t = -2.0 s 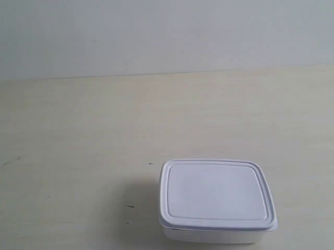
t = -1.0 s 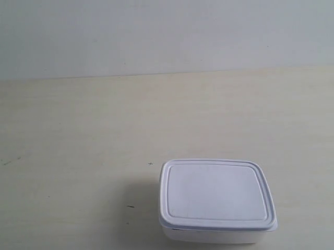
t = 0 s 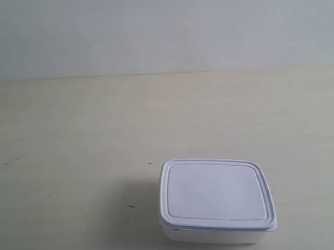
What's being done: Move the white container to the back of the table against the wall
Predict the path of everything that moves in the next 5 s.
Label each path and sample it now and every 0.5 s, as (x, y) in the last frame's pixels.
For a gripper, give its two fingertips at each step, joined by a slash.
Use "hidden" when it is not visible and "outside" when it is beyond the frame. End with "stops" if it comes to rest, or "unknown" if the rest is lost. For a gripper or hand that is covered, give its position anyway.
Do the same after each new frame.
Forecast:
robot's left gripper: outside outside outside outside outside (41, 187)/(41, 187) (103, 228)/(103, 229) outside outside (194, 242)/(194, 242) (188, 240)/(188, 240)
robot's right gripper: outside outside outside (333, 61)/outside (272, 176)/(273, 176) (274, 209)/(275, 209) (272, 245)/(273, 245) outside outside outside (264, 241)/(264, 240)

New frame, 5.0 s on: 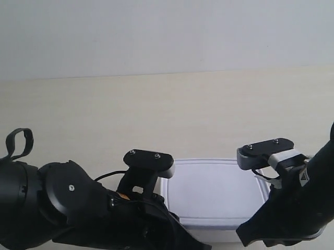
white lidded container: (217, 200) (215, 193) (211, 183) (211, 174) (213, 170) (216, 159) (211, 150) (209, 141) (207, 132) (209, 124) (210, 122)
robot's left gripper: (188, 240)/(188, 240) (183, 229)/(184, 229) (175, 212)/(176, 212) (181, 190)/(181, 191) (190, 211)/(190, 211) (194, 191)/(194, 191) (184, 170)/(184, 170) (188, 166)/(189, 166) (179, 148)/(179, 148) (181, 137)/(182, 137) (196, 148)/(197, 148)
robot's right gripper: (264, 241)/(264, 240) (258, 241)/(259, 241) (246, 225)/(246, 225) (236, 211)/(237, 211) (237, 205)/(238, 205) (251, 200)/(251, 199) (252, 176)/(253, 176) (238, 168)/(238, 168) (236, 156)/(237, 156) (233, 145)/(234, 145) (244, 145)/(244, 145)

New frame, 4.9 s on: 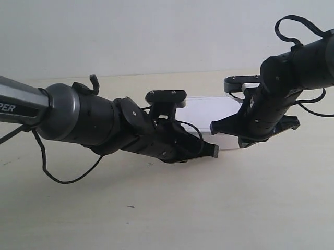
white lidded container: (210, 123) (210, 120) (209, 115) (211, 104) (209, 100) (207, 94) (204, 89) (203, 85) (202, 82) (202, 79) (201, 75)
robot's left gripper: (196, 152)/(197, 152) (198, 144)/(199, 144) (191, 136)/(191, 136) (192, 118)/(192, 118) (190, 114)/(190, 114) (188, 105)/(188, 105) (184, 107)/(184, 107) (166, 108)/(166, 108) (133, 96)/(133, 96) (90, 103)/(90, 103) (60, 102)/(60, 103)
robot's right gripper: (240, 145)/(241, 145) (240, 143)/(241, 143) (233, 132)/(233, 132) (224, 120)/(225, 120) (220, 117)/(220, 117) (213, 105)/(214, 105) (207, 101)/(208, 101) (201, 95)/(201, 95) (200, 96)/(200, 96) (203, 94)/(203, 94) (200, 87)/(201, 87)

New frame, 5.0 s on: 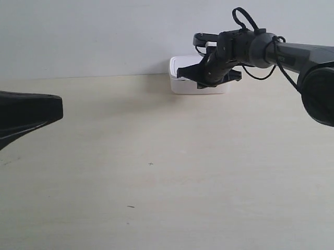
robot's left gripper: (60, 102)/(60, 103) outside outside outside outside outside outside outside outside outside outside
robot's right gripper: (200, 87)/(201, 87) (201, 89)/(201, 89) (201, 89)/(202, 89) (201, 92)/(201, 92) (200, 92)/(200, 92) (213, 86)/(214, 86) (268, 68)/(268, 68) (320, 57)/(321, 57) (329, 96)/(330, 97) (313, 135)/(313, 135) (309, 165)/(309, 165)

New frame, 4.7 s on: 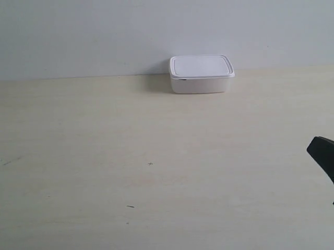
robot's right gripper: (310, 146)/(311, 146) (310, 176)/(310, 176) (311, 183)/(311, 183) (311, 183)/(311, 183) outside outside outside outside outside stops

